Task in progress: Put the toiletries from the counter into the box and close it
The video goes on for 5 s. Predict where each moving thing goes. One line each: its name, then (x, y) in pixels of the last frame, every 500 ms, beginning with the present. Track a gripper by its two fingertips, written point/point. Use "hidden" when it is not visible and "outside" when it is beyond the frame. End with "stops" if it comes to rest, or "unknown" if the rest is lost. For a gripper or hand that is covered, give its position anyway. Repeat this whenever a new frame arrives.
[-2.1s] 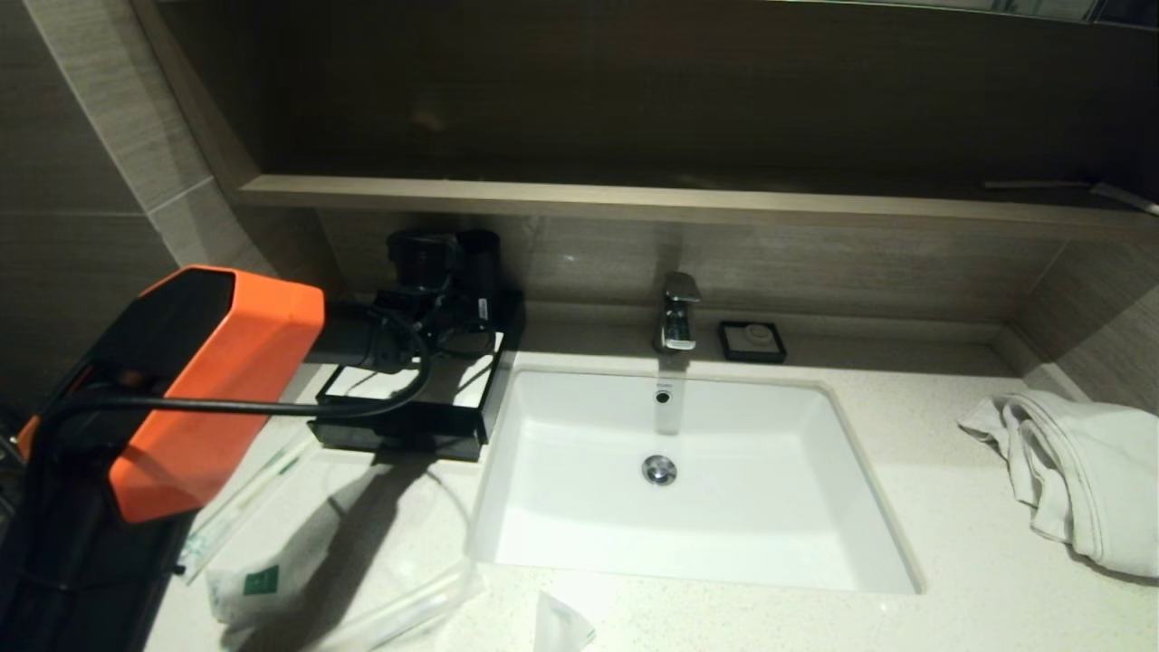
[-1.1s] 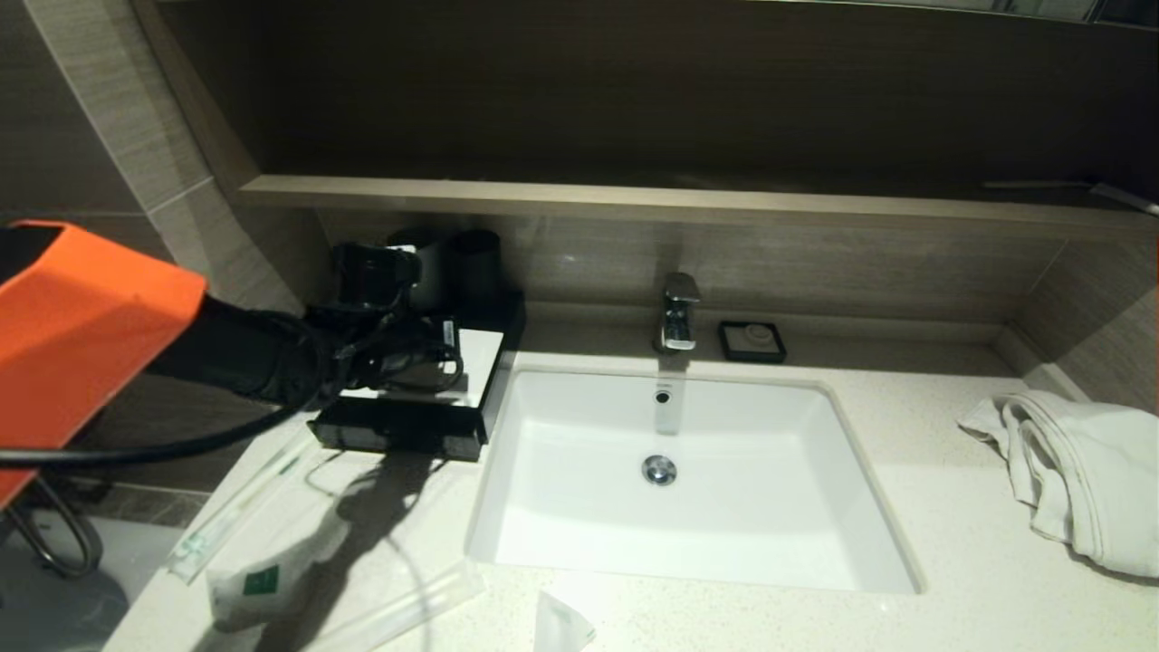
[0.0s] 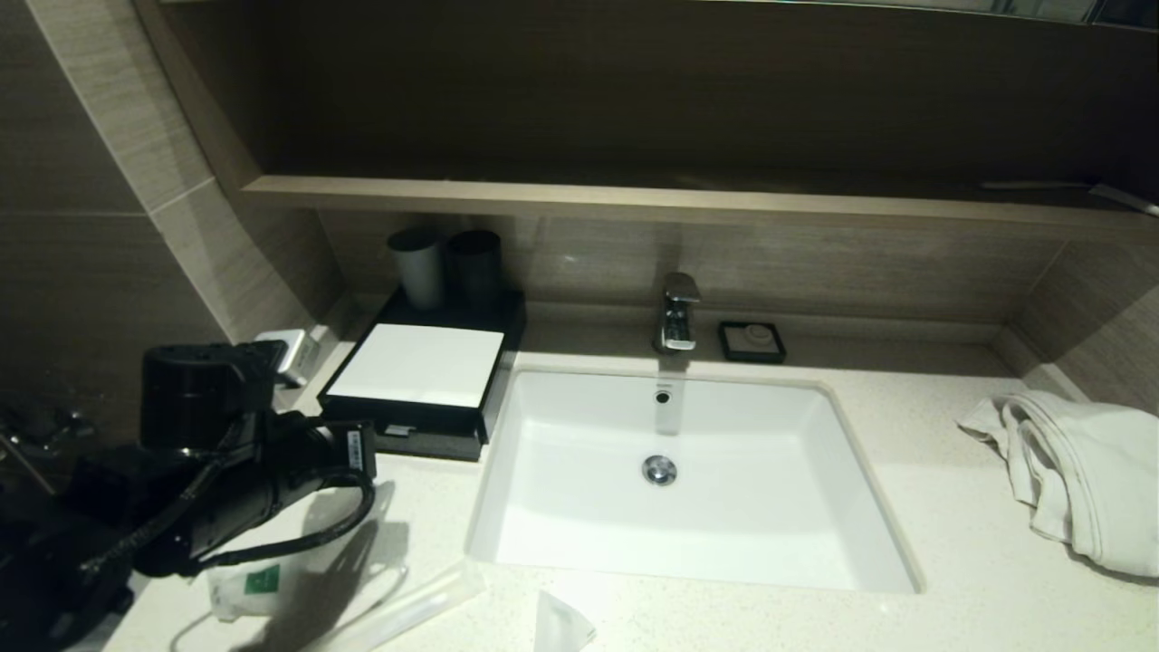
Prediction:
robot's left gripper: (362, 429)/(364, 429) (348, 446)/(351, 446) (350, 449)/(352, 449) (355, 447)/(357, 447) (359, 456)/(361, 456) (369, 448)/(371, 448) (374, 452)/(376, 452) (378, 448)/(380, 448) (382, 445)/(384, 444) stops

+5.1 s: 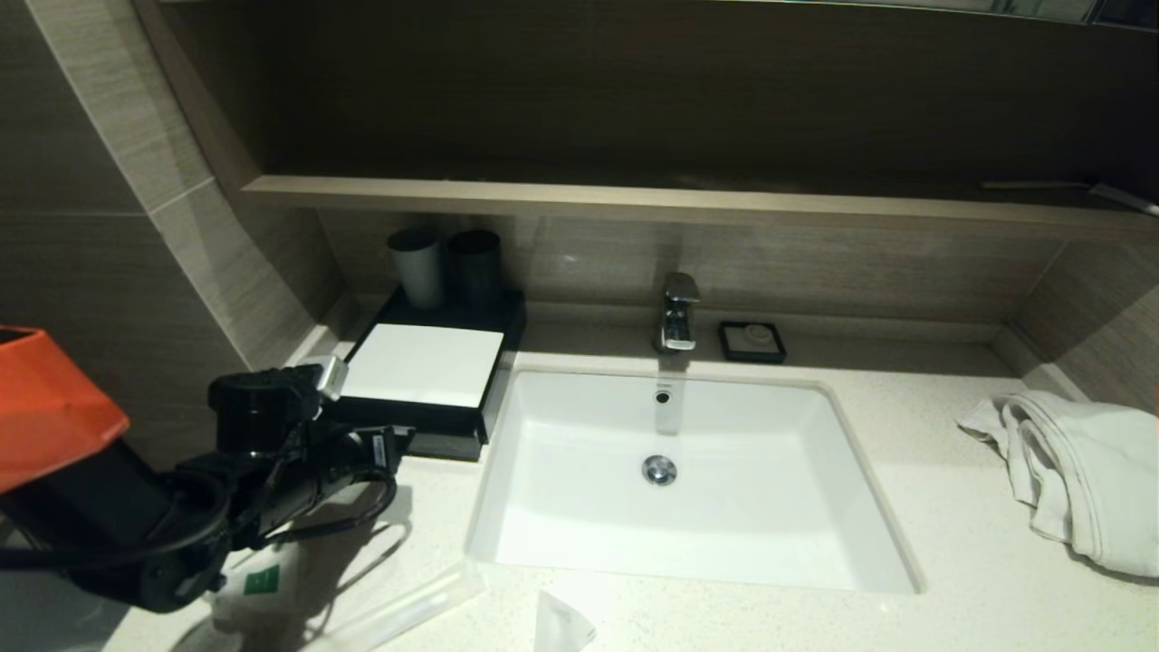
black box drawer: (408, 402) (408, 402) (408, 402) (408, 402) (408, 402) (408, 402) (408, 402) (398, 426) (398, 426) (396, 430) (394, 436)
flat packet with green label: (409, 400) (409, 400) (409, 400) (409, 400) (409, 400) (409, 400) (409, 400) (404, 422) (404, 423) (402, 428) (400, 434)
robot's left gripper: (386, 436)/(388, 436) (387, 437)/(389, 437) (390, 436)/(392, 436) (392, 435)/(394, 435) (393, 433)/(395, 433) (395, 433)/(397, 433) (396, 437)/(398, 437) (395, 445)/(397, 445) (393, 448)/(395, 448) (389, 457)/(390, 457) (384, 466)/(386, 466)

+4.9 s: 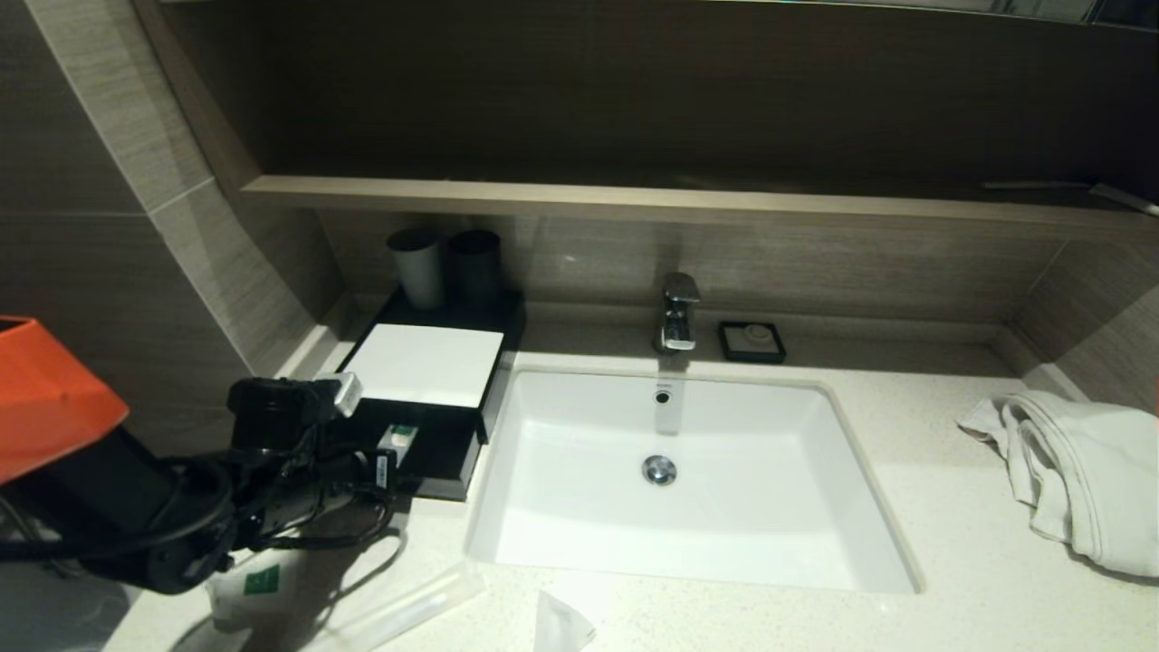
black box drawer: (395, 435) (393, 438) (391, 442) (389, 445) (388, 450) (386, 454) (382, 461) (379, 467) (376, 472) (373, 479) (370, 483)
flat packet with green label: (400, 433) (398, 437) (397, 440) (397, 443) (395, 448) (393, 452) (389, 460) (386, 467) (383, 472) (380, 479) (377, 484)
robot's left gripper: (385, 464)/(387, 464) (381, 469)/(383, 469) (378, 477)/(380, 477) (375, 481)/(377, 481) (371, 489)/(373, 489) (366, 497)/(369, 497) (361, 507)/(363, 507) (356, 517)/(358, 517) (352, 527)/(354, 527) (347, 536)/(349, 537) (344, 540)/(347, 541)

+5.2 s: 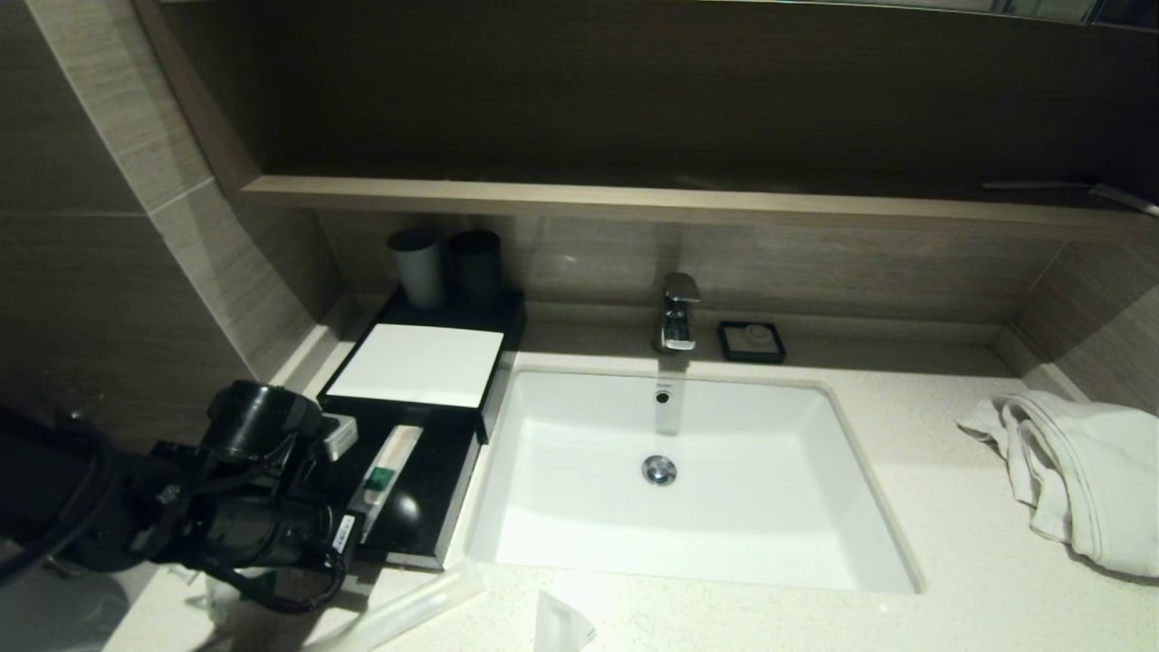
robot's left gripper: (344, 540)/(346, 541) (350, 509)/(352, 510) (324, 465)/(326, 465) (227, 469)/(230, 469) (156, 514)/(159, 514) (140, 535)/(143, 536) (156, 532)/(158, 532) (149, 538)/(188, 548) (144, 539)/(209, 558) (148, 541)/(222, 564) (153, 543)/(229, 566)

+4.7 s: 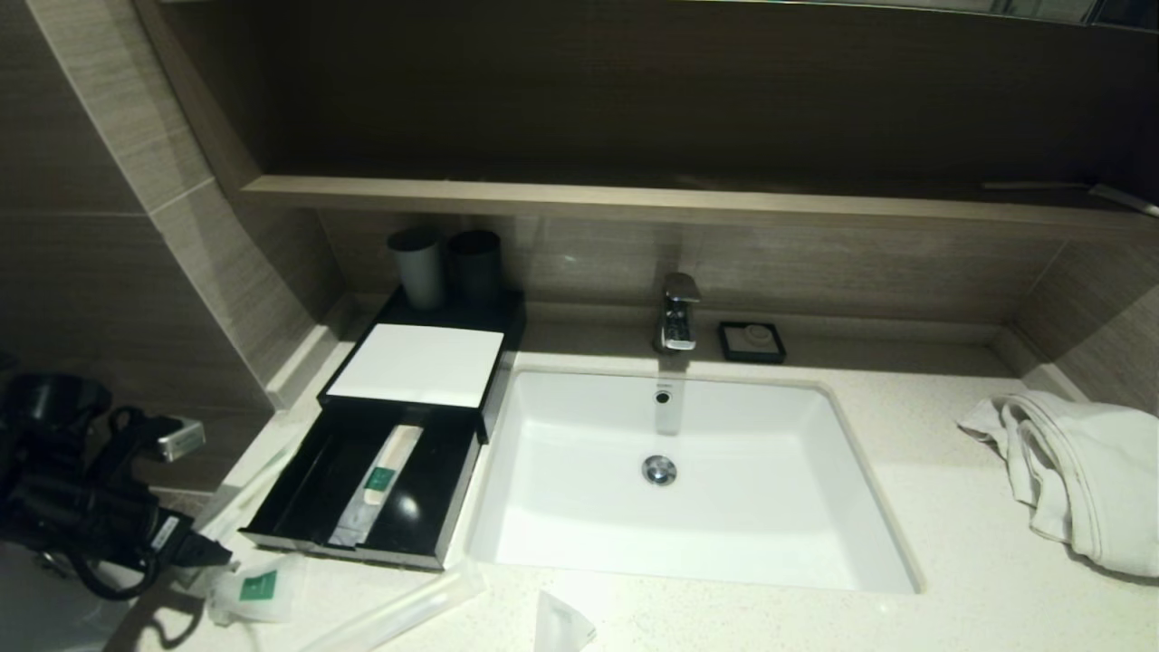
wrapped toothbrush: (241, 503) (241, 503) (241, 503) (241, 503) (241, 502) (242, 493) (226, 471) (210, 449) (212, 447) (239, 472) (262, 492)
robot's left gripper: (152, 542)/(227, 566) (153, 544)/(230, 568) (155, 545)/(232, 568) (157, 548)/(234, 571) (172, 555)/(221, 569) (195, 561)/(197, 562) (185, 551)/(187, 552) (152, 535)/(154, 535) (172, 519)/(175, 518) (170, 554)/(172, 553) (179, 583)/(182, 582)

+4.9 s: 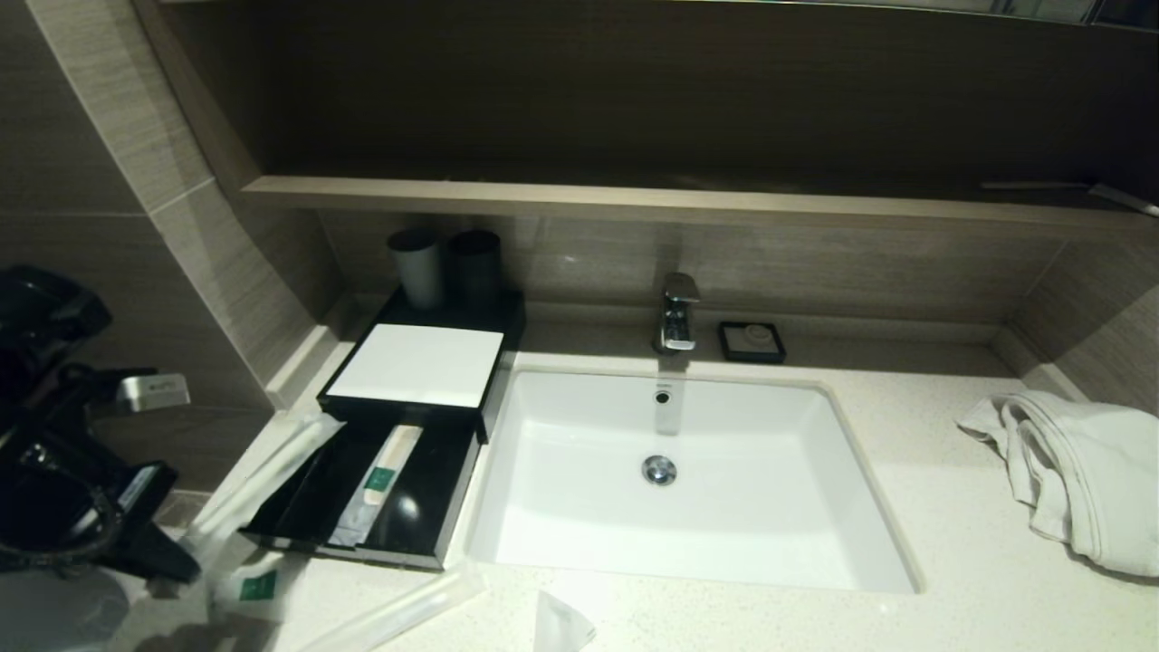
wrapped toothbrush: (259, 491) (270, 494) (283, 494) (311, 481) (330, 469) (336, 460) (343, 459) (350, 471) stops
robot's left gripper: (180, 578)/(183, 577) (188, 585)/(190, 585) (231, 553)/(233, 553) (268, 532)/(270, 532) (297, 512)/(299, 512) (312, 497)/(314, 496) (319, 491)/(321, 491) (307, 492)/(345, 490) (287, 475)/(356, 473) (243, 514)/(288, 523) (218, 636)/(221, 637)

